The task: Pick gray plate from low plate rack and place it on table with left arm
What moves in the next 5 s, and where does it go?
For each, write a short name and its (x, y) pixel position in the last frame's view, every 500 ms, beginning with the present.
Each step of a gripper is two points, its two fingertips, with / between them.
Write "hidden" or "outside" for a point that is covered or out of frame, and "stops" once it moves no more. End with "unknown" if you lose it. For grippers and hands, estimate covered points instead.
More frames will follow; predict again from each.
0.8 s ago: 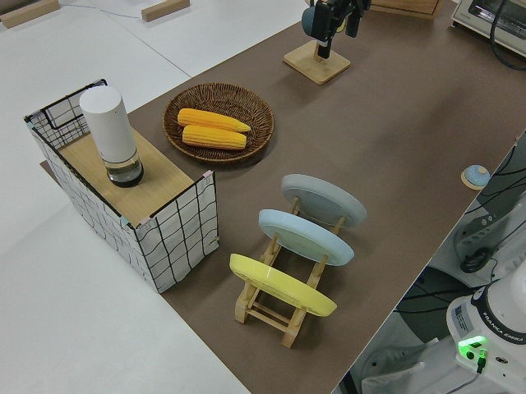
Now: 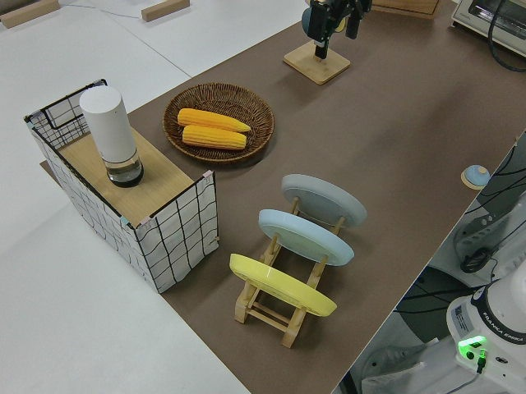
gray plate: (324, 201) (324, 201) (324, 201) (324, 201) (324, 201) (324, 201) (324, 201) (324, 201) (324, 201) (328, 190) (334, 174)
black robot gripper: (321, 57)/(351, 38) (329, 67)/(359, 47) (338, 76)/(367, 56) (337, 93)/(365, 72) (329, 116)/(355, 93) (321, 139)/(346, 114) (318, 160)/(337, 139) (316, 179)/(329, 164) (314, 198)/(321, 190) (319, 190)/(324, 183) (326, 171)/(330, 165)

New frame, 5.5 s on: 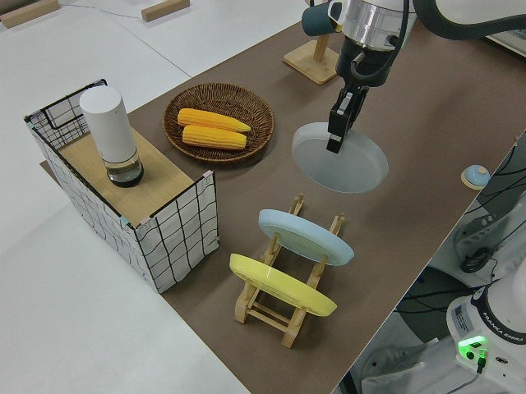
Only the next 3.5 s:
gray plate: (340, 158) (355, 137) (368, 121) (368, 126) (368, 131) (366, 146) (363, 161) (361, 163)
black robot gripper: (333, 151)/(337, 145) (344, 135)/(348, 129) (353, 122)/(357, 117) (351, 130)/(355, 125) (349, 137)/(353, 133) (344, 152)/(348, 147) (338, 166)/(342, 161) (331, 158)/(340, 141)

